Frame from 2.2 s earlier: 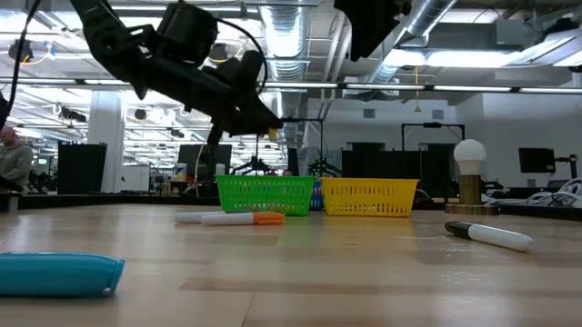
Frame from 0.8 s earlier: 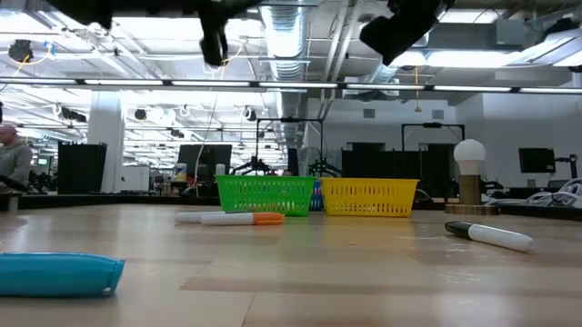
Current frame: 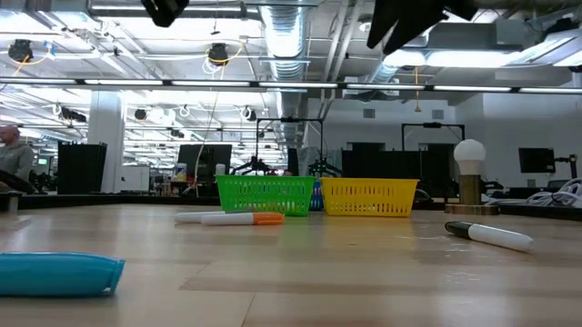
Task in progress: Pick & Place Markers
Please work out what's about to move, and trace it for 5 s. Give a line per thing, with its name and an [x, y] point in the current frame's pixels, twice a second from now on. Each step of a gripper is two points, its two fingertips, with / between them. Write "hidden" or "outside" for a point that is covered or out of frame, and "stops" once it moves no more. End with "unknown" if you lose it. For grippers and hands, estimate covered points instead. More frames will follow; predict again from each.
black-capped marker: [489, 236] [490, 236] [493, 236] [489, 236] [463, 237] [368, 146] [235, 9] hidden hidden hidden hidden
robot's right gripper: [372, 49]/[385, 55] [372, 102]/[397, 110] [455, 229]/[486, 224] [456, 281]/[488, 271] [446, 242]/[450, 241] [354, 166]/[359, 167] outside outside outside outside outside

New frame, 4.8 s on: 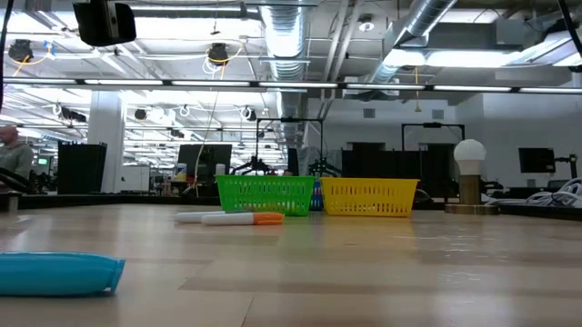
black-capped marker: hidden hidden hidden hidden hidden [236, 15] [257, 67] [283, 134] [273, 208] stops
robot's left gripper: outside outside outside outside outside outside [250, 94]/[253, 88] [277, 126]/[280, 121] [274, 153]/[281, 140] [235, 149]/[242, 137] [181, 46]/[175, 23]
robot's right gripper: outside outside outside outside outside outside/[242, 23] [267, 63]/[292, 77] [292, 129]/[304, 127] [316, 149]/[321, 145] [311, 140]/[319, 134] [313, 123]/[326, 121]

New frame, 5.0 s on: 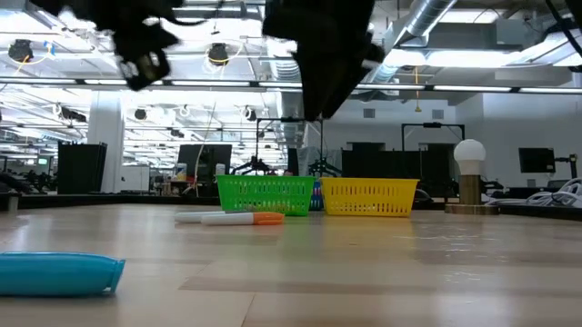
teal-capped marker: [56, 274] [56, 274] [56, 274] [57, 273] [79, 251] [164, 160] [248, 68] [259, 144] [263, 170] [261, 208] [261, 208]
robot's left gripper: [181, 46]/[175, 23] [62, 59]/[25, 20] [2, 169]/outside [6, 271]/outside [28, 315]/outside [162, 88]/[157, 82] [251, 69]/[252, 68] [260, 145]/[261, 144] [259, 164]/[261, 162] [242, 124]/[246, 115] [218, 44]/[217, 29]
robot's right gripper: [313, 123]/[326, 121] [356, 99]/[371, 100] [361, 64]/[379, 75] [367, 60]/[385, 71] [367, 60]/[384, 71] [374, 64]/[390, 74] [397, 76]/[403, 75] [308, 95]/[317, 93] [306, 100]/[314, 98] [286, 101]/[289, 108] [251, 79]/[250, 98]

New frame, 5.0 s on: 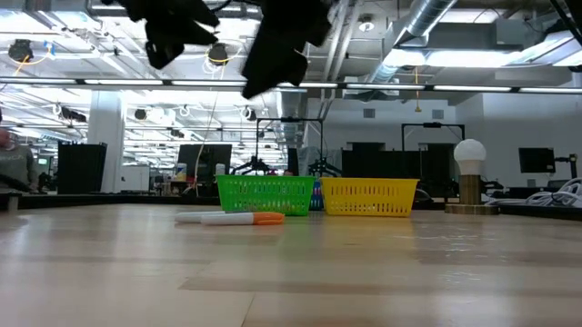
orange-capped marker: [243, 219] [243, 219] [243, 219] [255, 204] [267, 188] [268, 116] [275, 128] [276, 191] [276, 206] stops
robot's left gripper: [218, 44]/[217, 29] [190, 15]/outside [183, 18]/outside outside outside outside outside outside [197, 16]/outside [198, 31]/[199, 16] outside
robot's right gripper: [251, 79]/[250, 98] [237, 122]/[240, 133] [254, 203]/[253, 204] [264, 237]/[264, 234] [272, 208]/[272, 209] [262, 100]/[263, 101] [279, 135]/[280, 136] [277, 133]/[280, 137] [293, 135]/[300, 142] [236, 116]/[254, 126] [216, 152]/[236, 160]

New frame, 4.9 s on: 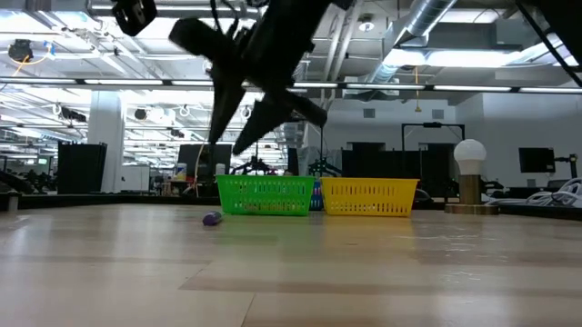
purple-capped marker: [213, 218] [213, 218] [213, 218] [213, 218] [213, 218] [213, 218] [218, 217] [228, 213] [230, 178] [239, 149] [260, 136]
robot's right gripper: [215, 142]/[234, 151] [208, 174]/[235, 184] [199, 180]/[232, 192] [199, 178]/[232, 190] [193, 230]/[229, 239] [197, 229]/[232, 238] [222, 237]/[232, 239] [224, 227]/[231, 229] [225, 182]/[232, 184] [238, 119]/[243, 121] [263, 122]/[267, 123]

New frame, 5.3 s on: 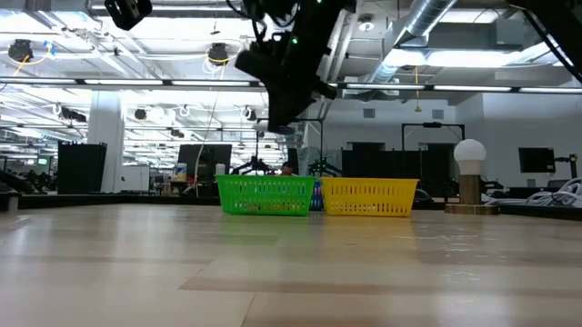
purple-capped marker: [272, 128] [282, 133] [288, 140] [286, 159] [282, 182] [277, 204] stops
robot's left gripper: outside outside outside outside outside outside outside outside [139, 37]/[130, 19] [134, 65]/[126, 48] [133, 67]/[124, 49]
robot's right gripper: [272, 130]/[275, 131] [280, 137]/[285, 137] [285, 139]/[290, 139] [285, 139]/[296, 138] [283, 116]/[296, 112] [281, 78]/[291, 76] [292, 74]/[300, 72] [288, 70]/[295, 71] [265, 45]/[272, 49] outside outside

